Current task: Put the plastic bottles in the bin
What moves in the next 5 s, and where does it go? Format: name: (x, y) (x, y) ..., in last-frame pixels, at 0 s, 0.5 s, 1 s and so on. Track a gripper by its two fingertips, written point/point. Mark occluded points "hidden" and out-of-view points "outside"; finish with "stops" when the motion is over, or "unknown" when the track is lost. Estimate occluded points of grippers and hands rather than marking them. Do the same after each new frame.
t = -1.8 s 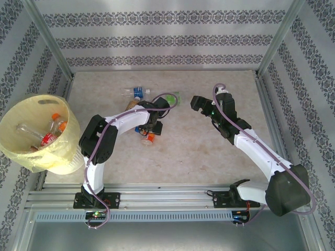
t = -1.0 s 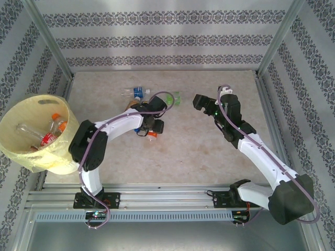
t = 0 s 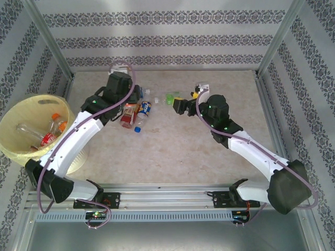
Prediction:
orange-label bottle: (129, 90) hidden hidden (22, 137) hidden hidden hidden (46, 142) stops
robot's left gripper: (123, 91)/(135, 90) (72, 82)/(86, 78) (13, 118)/(25, 108) (10, 146)/(25, 129) (18, 143)/(34, 121) (58, 111)/(78, 96) (88, 96)/(106, 85) (90, 98)/(108, 88) (91, 99)/(109, 89) (91, 100)/(109, 90) (94, 102)/(111, 92)
robot's right gripper: (175, 98)/(191, 94) (163, 94)/(178, 87) (162, 91)/(176, 84) (161, 91)/(176, 83) (164, 88)/(180, 84) (178, 87)/(194, 83) (172, 84)/(186, 82) (169, 86)/(181, 85) (168, 98)/(180, 97) (163, 114)/(174, 107) (171, 114)/(179, 109)

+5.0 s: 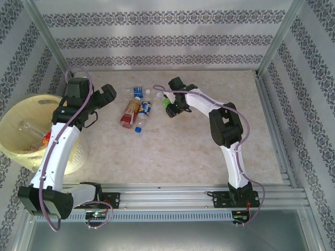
green-label bottle: (167, 103) (173, 96) (174, 94) (165, 94) (163, 96) (158, 95) (140, 88) (113, 85) hidden hidden hidden
robot's left gripper: (94, 102)/(111, 92) (114, 99)/(130, 91) (146, 95)/(160, 91) (155, 91)/(170, 87) (160, 94)/(169, 91) (156, 90)/(165, 87) (136, 83)/(146, 80) (104, 79)/(117, 77) (40, 81)/(56, 74) (8, 111)/(22, 101) (23, 112)/(37, 100)
robot's right gripper: (171, 114)/(179, 109) (176, 108)/(184, 104) (172, 106)/(180, 104) (161, 107)/(168, 105) (160, 109)/(167, 107) (164, 110)/(174, 103) (174, 94)/(189, 89) (187, 83)/(204, 84) (186, 83)/(202, 85) stops

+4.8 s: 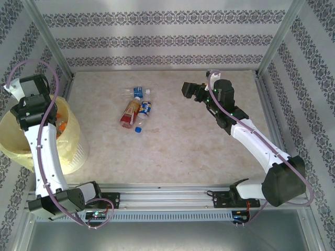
Pepsi bottle with blue cap: (143, 115) (143, 115) (143, 115) (143, 115) (143, 115) (145, 115) (148, 115) (137, 108) (127, 100) (96, 89) hidden
robot's left gripper: (19, 111)/(32, 102) (29, 112)/(43, 97) (66, 89)/(88, 77) (127, 90)/(146, 89) (141, 95)/(153, 95) (143, 103)/(155, 103) (145, 107)/(156, 107) (148, 96)/(157, 95) (136, 80)/(146, 79) (87, 63)/(101, 61) (2, 81)/(17, 72)
robot's right gripper: (185, 83)/(201, 85) (185, 84)/(201, 85) (187, 83)/(203, 86) (193, 86)/(209, 89) (197, 88)/(213, 92) (199, 87)/(216, 91) (200, 87)/(217, 92) (192, 89)/(208, 91) (161, 93)/(176, 88) (160, 90)/(175, 85) (159, 87)/(174, 83)

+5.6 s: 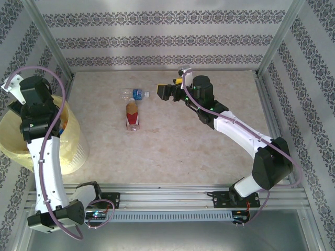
Pepsi bottle with blue cap: (48, 115) (56, 110) (58, 109) (55, 115) (52, 119) (53, 115) (53, 111) stops
red and gold label bottle: (132, 115) (132, 115) (132, 115) (132, 115) (132, 115) (132, 115) (132, 115) (132, 115) (133, 115) (108, 102) (67, 81)
robot's left gripper: (16, 102)/(30, 90) (18, 100)/(37, 83) (32, 96)/(52, 80) (24, 115)/(37, 98) (20, 119)/(34, 99) (50, 89)/(68, 73) (120, 71)/(141, 67) (127, 101)/(145, 98) (125, 122)/(141, 119) (129, 115)/(139, 112) (108, 69)/(122, 66)
robot's right gripper: (158, 85)/(173, 81) (159, 86)/(173, 82) (158, 86)/(173, 82) (158, 84)/(173, 81) (158, 84)/(173, 81) (158, 84)/(173, 81) (168, 88)/(184, 86) (189, 90)/(205, 93) (188, 92)/(204, 95) (186, 90)/(202, 93) (182, 86)/(198, 87)

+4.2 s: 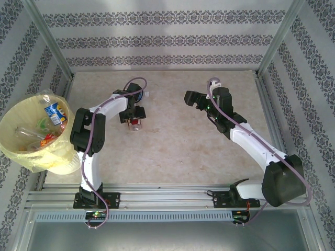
orange-label bottle: (43, 143) hidden hidden hidden hidden (43, 143) (43, 142) (44, 136) hidden hidden hidden
Pepsi bottle with blue cap: (53, 109) (53, 109) (53, 109) (53, 109) (53, 109) (53, 110) (55, 110) (60, 104) stops
red and gold label bottle: (133, 115) (92, 94) (50, 73) (25, 60) hidden (34, 119) (40, 120) (47, 118) stops
bin with yellow liner: (42, 134) (42, 134) (42, 134) (42, 134) (42, 134) (42, 134) (43, 133) (46, 129) stops
robot's left gripper: (127, 121)/(141, 118) (126, 104)/(137, 102) (73, 58)/(89, 53) (12, 92)/(29, 82) (4, 130)/(17, 117) (14, 134)/(31, 116) (24, 120)/(41, 101) (40, 116)/(51, 101) (26, 118)/(39, 100) (31, 116)/(39, 105) (36, 117)/(46, 103)
robot's right gripper: (188, 93)/(203, 96) (186, 87)/(201, 89) (181, 85)/(197, 85) (176, 81)/(191, 81) (171, 77)/(187, 76) (171, 78)/(186, 77) (171, 78)/(186, 78) stops

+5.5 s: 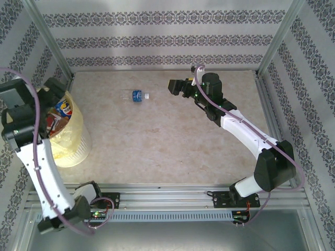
blue-label water bottle: (135, 96) (135, 96) (135, 96) (134, 96) (133, 97) (118, 83) (95, 82) (64, 108) (32, 133) (33, 132) (34, 130)
robot's left gripper: (41, 102)/(57, 85) (104, 81)/(123, 71) (124, 93)/(136, 79) (124, 100)/(132, 86) (126, 103)/(131, 93) (121, 94)/(127, 87) (76, 63)/(88, 55) (17, 114)/(28, 104) (15, 137)/(30, 120) (28, 111)/(48, 91) (97, 80)/(119, 75)
robot's right gripper: (170, 81)/(186, 80) (177, 84)/(192, 86) (191, 86)/(207, 90) (197, 90)/(214, 94) (199, 91)/(216, 95) (199, 89)/(216, 92) (192, 83)/(208, 87) (182, 78)/(197, 80) (179, 76)/(194, 78) (180, 77)/(196, 79) (204, 83)/(222, 87)

